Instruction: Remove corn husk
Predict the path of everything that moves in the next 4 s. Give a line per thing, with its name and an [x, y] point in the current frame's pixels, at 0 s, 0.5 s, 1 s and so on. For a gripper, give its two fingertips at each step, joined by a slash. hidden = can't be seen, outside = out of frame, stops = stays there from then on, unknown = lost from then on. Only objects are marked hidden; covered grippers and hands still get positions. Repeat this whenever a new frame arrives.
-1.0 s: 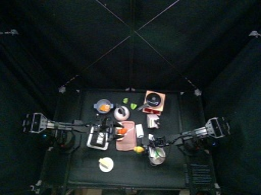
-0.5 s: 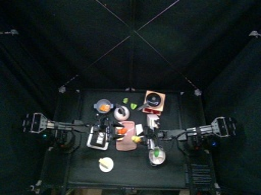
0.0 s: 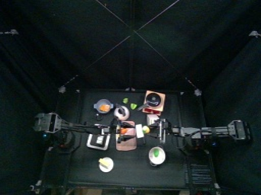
robot's left gripper: [132, 128]/[132, 137] [143, 128]/[144, 138] [143, 126]/[146, 136] [145, 126]/[148, 136] [145, 126]/[148, 135] [145, 127]/[147, 135] [143, 128]/[146, 135] [142, 128]/[144, 135] [141, 128]/[143, 135]
robot's right gripper: [147, 133]/[147, 125] [152, 134]/[152, 126] stops

